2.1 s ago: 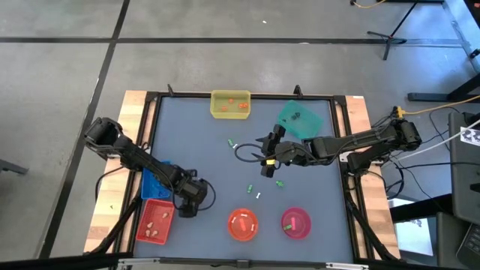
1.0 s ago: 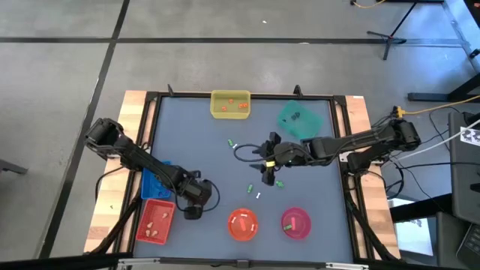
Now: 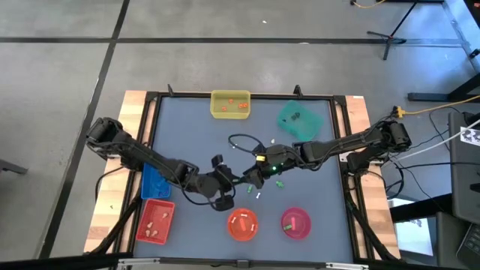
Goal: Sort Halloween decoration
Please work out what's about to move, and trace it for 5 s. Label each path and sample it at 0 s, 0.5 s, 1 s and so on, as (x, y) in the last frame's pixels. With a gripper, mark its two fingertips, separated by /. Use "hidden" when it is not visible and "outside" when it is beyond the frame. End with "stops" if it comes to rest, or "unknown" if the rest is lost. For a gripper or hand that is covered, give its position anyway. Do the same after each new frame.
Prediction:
robot's right gripper: (239, 180)/(243, 174) (241, 180)/(244, 175) (242, 178)/(243, 177) (242, 178)/(243, 177) (257, 189)/(258, 188) (284, 223)/(284, 221) (296, 221)/(296, 219) (296, 221)/(296, 218) (296, 222)/(297, 218) (294, 222)/(295, 214) (274, 218)/(271, 210)

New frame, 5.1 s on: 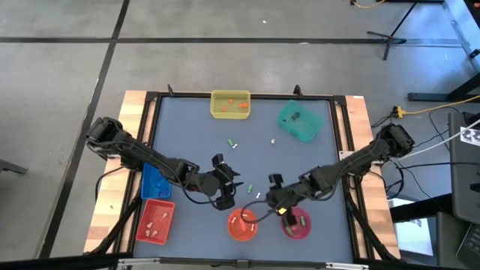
robot's left gripper: (242, 175)/(243, 183) (238, 181)/(239, 189) (221, 174)/(222, 182) stops
robot's right gripper: (268, 211)/(265, 202) (262, 195)/(259, 187) (262, 199)/(258, 192) (262, 200)/(258, 193) (261, 197)/(258, 190) (260, 200)/(256, 193) (260, 199)/(256, 192) (261, 200)/(257, 193) (260, 198)/(258, 195) (259, 197)/(259, 196) (255, 195)/(255, 194)

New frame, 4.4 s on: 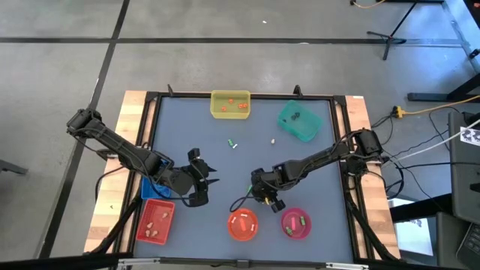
robot's right gripper: (259, 197)/(259, 196) (257, 196)/(256, 195) (248, 204)/(247, 203) (245, 224)/(244, 223) (245, 227)/(242, 222) (247, 226)/(241, 218) (252, 197)/(248, 188) (252, 190)/(249, 182) (255, 191)/(251, 184) (251, 191)/(248, 183) (250, 189)/(249, 185)

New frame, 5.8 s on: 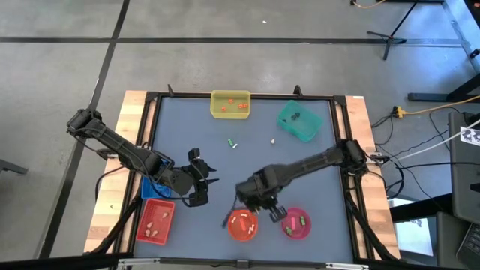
robot's right gripper: (265, 204)/(264, 204) (292, 222)/(292, 221) (297, 220)/(297, 219) (303, 213)/(300, 205) (295, 171)/(293, 162) (273, 137)/(278, 132) (271, 135)/(277, 133) (272, 138)/(278, 137) (269, 141)/(275, 139) stops

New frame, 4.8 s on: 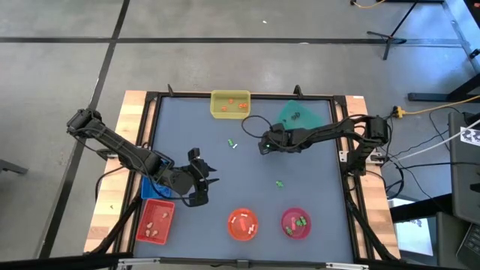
robot's left gripper: (218, 172)/(219, 179) (218, 171)/(219, 179) (218, 171)/(219, 179) (218, 169)/(220, 176) (218, 168)/(220, 176) (219, 170)/(220, 178) (226, 175)/(226, 183) (229, 175)/(228, 183) (231, 173)/(230, 184) (235, 175)/(234, 186) (236, 172)/(235, 183)
robot's right gripper: (270, 142)/(276, 140) (270, 143)/(276, 141) (271, 143)/(273, 142) (262, 147)/(265, 146) (235, 158)/(237, 157) (229, 174)/(230, 173) (230, 181)/(230, 180) stops

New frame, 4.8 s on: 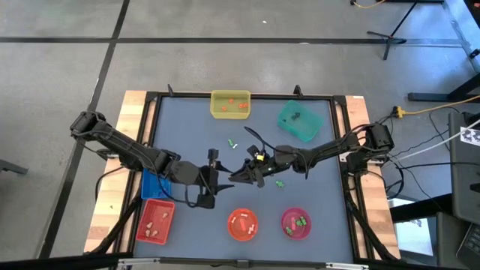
robot's left gripper: (236, 174)/(234, 185) (236, 173)/(235, 181) (235, 176)/(235, 179) (235, 176)/(235, 179) (235, 177)/(235, 180) (203, 218)/(202, 220) (158, 230)/(158, 232) (154, 222)/(157, 227) (162, 216)/(166, 224) (168, 211)/(173, 219) (170, 210)/(175, 217)
robot's right gripper: (229, 179)/(229, 178) (229, 179)/(229, 178) (229, 177)/(229, 176) (229, 178)/(229, 176) (231, 178)/(229, 175) (231, 178)/(230, 175) (231, 178)/(230, 175) (230, 176)/(229, 173) (230, 176)/(229, 173) (222, 160)/(224, 155) (224, 140)/(230, 133)

